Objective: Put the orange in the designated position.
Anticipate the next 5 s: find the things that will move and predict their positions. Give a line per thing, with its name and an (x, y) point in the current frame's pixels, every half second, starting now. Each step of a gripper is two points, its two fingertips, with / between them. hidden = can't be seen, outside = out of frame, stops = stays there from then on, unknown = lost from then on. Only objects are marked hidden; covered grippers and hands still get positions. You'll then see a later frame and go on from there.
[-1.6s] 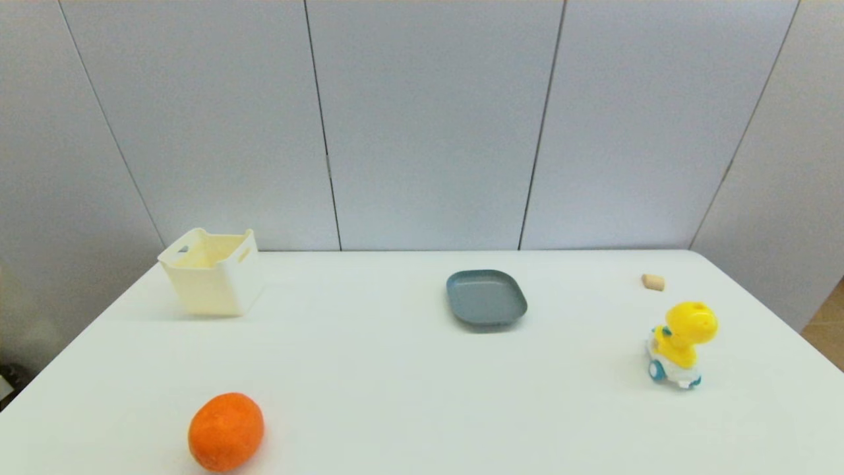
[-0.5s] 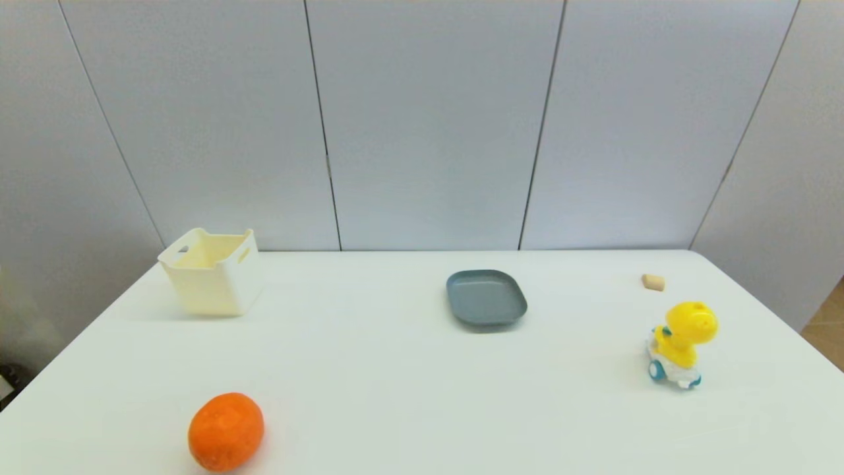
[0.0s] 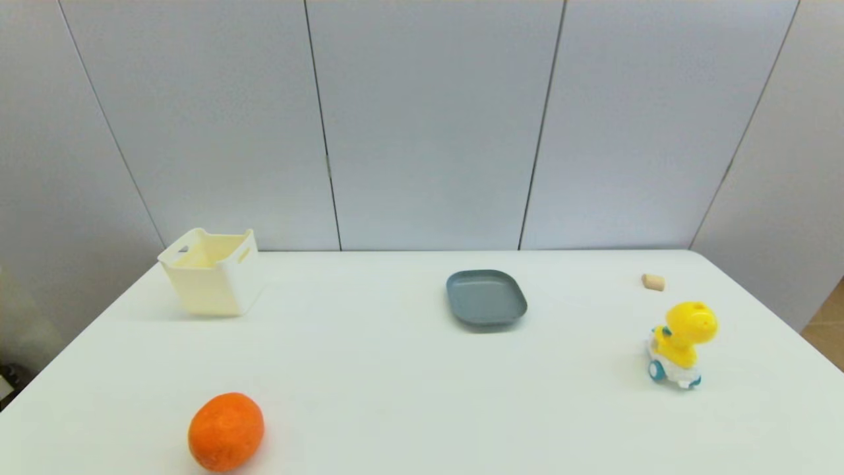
orange: (226, 431) (226, 431) (226, 431) (226, 431) (226, 431) (226, 431) (226, 431) (226, 431) (226, 431) (226, 431) (239, 413)
robot's left gripper: outside outside outside/(81, 468) (109, 350)/(175, 405) (182, 362)/(229, 421) (199, 399)/(238, 462) (201, 407)/(241, 467) (205, 408)/(247, 462) (210, 410)/(253, 461) (214, 413)/(257, 463) (221, 415)/(258, 460)

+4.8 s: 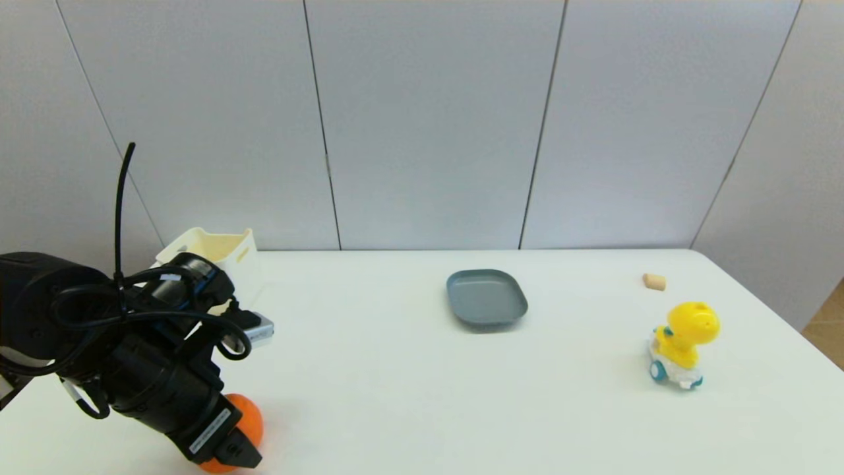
orange: (226, 431) (258, 384) (291, 337) (330, 293) (397, 258) (443, 231) (459, 224) (465, 228) (467, 232) stops
robot's left gripper: (218, 411)/(260, 461) (226, 422)/(255, 458) (251, 377)/(279, 410) (329, 274)/(356, 301) (403, 230)/(426, 255) (440, 220)/(464, 244) (456, 204)/(481, 228) (466, 223)/(490, 245) stops

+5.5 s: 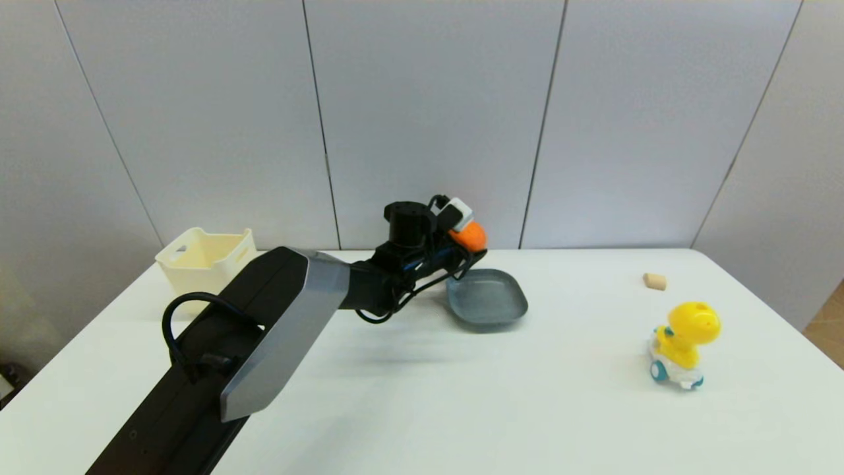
orange: (468, 237) (471, 240) (471, 241) (471, 243) (475, 246) (478, 248) stops
robot's left gripper: (466, 225)/(490, 246) (469, 227)/(493, 250) (469, 228)/(493, 250) (468, 228)/(495, 253) (465, 227)/(497, 256) (464, 223)/(498, 254) (463, 213)/(498, 245) (418, 193)/(459, 229) (273, 223)/(324, 272) (107, 335)/(176, 404) (29, 429)/outside

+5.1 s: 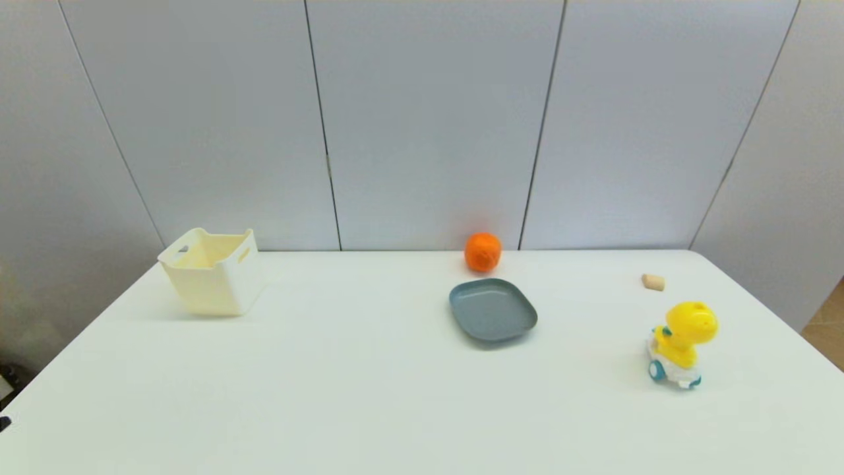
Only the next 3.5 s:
robot's left gripper: (12, 427)/outside outside outside outside stops

